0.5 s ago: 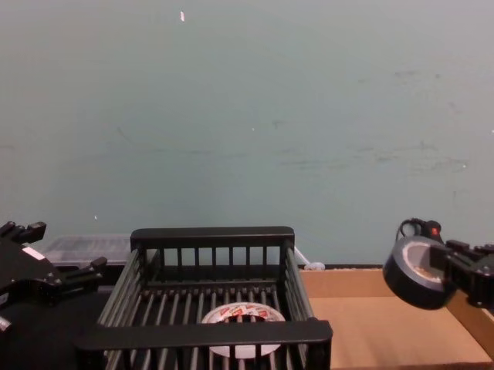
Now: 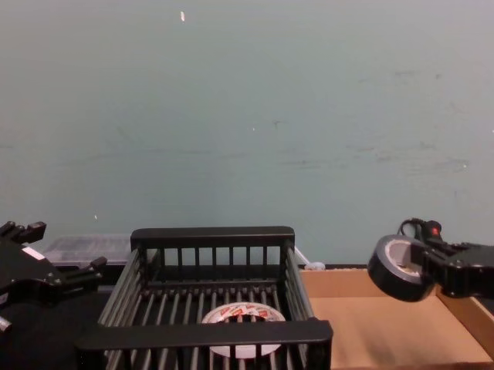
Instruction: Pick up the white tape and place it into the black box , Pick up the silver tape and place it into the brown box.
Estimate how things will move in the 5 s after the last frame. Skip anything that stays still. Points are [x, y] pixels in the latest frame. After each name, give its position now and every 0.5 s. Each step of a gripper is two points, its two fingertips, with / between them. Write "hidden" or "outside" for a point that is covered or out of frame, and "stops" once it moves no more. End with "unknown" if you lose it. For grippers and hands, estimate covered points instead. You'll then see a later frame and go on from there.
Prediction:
silver tape roll: [401, 268] [398, 272] [395, 275] [394, 285] [396, 296] [395, 306] [394, 323] [393, 337] stops
robot's right gripper: [417, 246]/[427, 244] [411, 247]/[420, 246] [408, 251]/[417, 249] [405, 264]/[413, 262] [408, 278]/[417, 276] [408, 278]/[417, 276] [402, 278]/[420, 275] [389, 281]/[431, 272] [384, 281]/[436, 269] [378, 275]/[431, 261] [384, 264]/[441, 249]

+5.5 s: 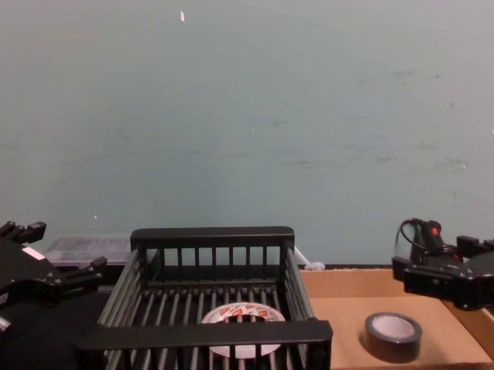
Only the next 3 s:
robot's right gripper: [397, 259]/[457, 242] [413, 258]/[478, 239] [428, 271]/outside [422, 279]/[489, 258] stops

